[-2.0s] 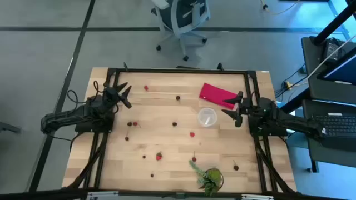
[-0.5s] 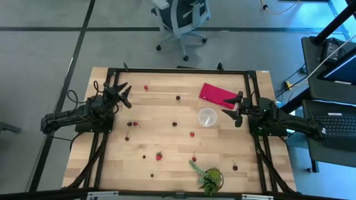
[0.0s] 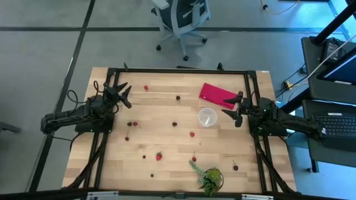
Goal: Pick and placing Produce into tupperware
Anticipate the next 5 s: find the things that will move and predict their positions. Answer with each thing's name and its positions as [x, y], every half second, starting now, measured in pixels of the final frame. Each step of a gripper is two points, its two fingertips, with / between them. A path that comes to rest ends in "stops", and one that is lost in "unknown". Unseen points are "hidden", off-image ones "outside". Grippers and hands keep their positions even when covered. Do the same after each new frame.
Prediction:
robot's right gripper: [222, 110]/[223, 101] [222, 110]/[223, 101] [222, 110]/[223, 101] [222, 110]/[223, 101] [222, 112]/[222, 103] [229, 122]/[225, 112] [217, 129]/[217, 120] [229, 149]/[234, 141] [235, 166]/[242, 160] [232, 169]/[239, 163] [235, 171]/[239, 167]

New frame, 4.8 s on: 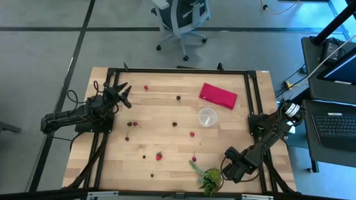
robot's right gripper: [234, 170]/[240, 164] [236, 171]/[239, 168] [231, 167]/[234, 164] [225, 143]/[227, 140] [211, 124]/[213, 120] [207, 121]/[208, 117] [205, 121]/[206, 117] [204, 122]/[206, 116] [199, 122]/[201, 115] [193, 150]/[191, 142] [195, 159]/[192, 151]

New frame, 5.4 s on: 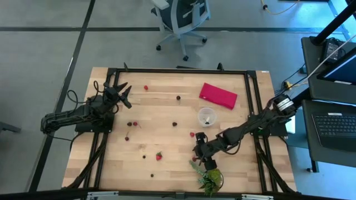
robot's right gripper: [195, 159]/[193, 151] [194, 162]/[192, 155] [194, 162]/[192, 156] [195, 156]/[195, 154] [201, 122]/[202, 120] [206, 117]/[206, 115] [206, 120]/[206, 119] [205, 121]/[207, 118] [202, 118]/[204, 112] [184, 130]/[185, 123] [188, 135]/[190, 129]

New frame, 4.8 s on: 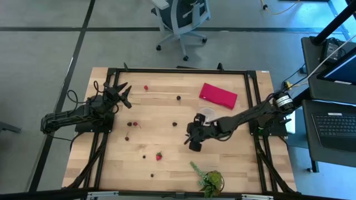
robot's right gripper: [186, 135]/[188, 128] [190, 135]/[192, 129] [190, 136]/[192, 130] [191, 138]/[192, 132] [190, 138]/[191, 132] [189, 138]/[190, 132] [195, 139]/[194, 132] stops

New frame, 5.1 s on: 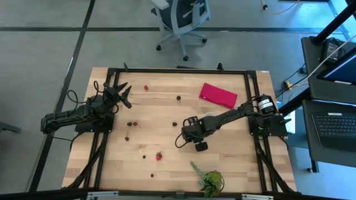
robot's left gripper: [128, 83]/[132, 86] [128, 83]/[132, 86] [128, 83]/[132, 86] [128, 83]/[132, 86] [128, 83]/[132, 86] [128, 83]/[132, 86] [128, 83]/[132, 86] [131, 85]/[134, 88] [135, 89]/[138, 94] [138, 94]/[139, 102] [159, 104]/[159, 113]
robot's right gripper: [194, 138]/[193, 133] [193, 134]/[192, 130] [207, 127]/[207, 122] [211, 124]/[211, 120] [211, 124]/[211, 119] [209, 125]/[210, 116] [203, 118]/[204, 108] stops

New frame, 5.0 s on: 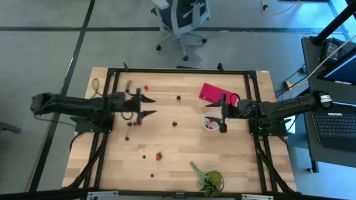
blackberry: [175, 124] [175, 124] [175, 124] [175, 124] [178, 121] [183, 116] [188, 111] [190, 110] [191, 112] stops
robot's left gripper: [159, 104]/[159, 113] [176, 117]/[175, 126] [176, 120]/[176, 128] [175, 120]/[175, 126] [175, 122]/[175, 126] [175, 121]/[175, 124] [186, 112]/[186, 115] [192, 107]/[192, 111] stops
robot's right gripper: [205, 117]/[205, 107] [205, 117]/[205, 107] [205, 117]/[206, 107] [205, 117]/[206, 107] [205, 118]/[206, 107] [205, 118]/[206, 108] [203, 113]/[204, 106] [194, 114]/[195, 107] [190, 113]/[193, 105] [190, 114]/[192, 107] [191, 112]/[191, 109]

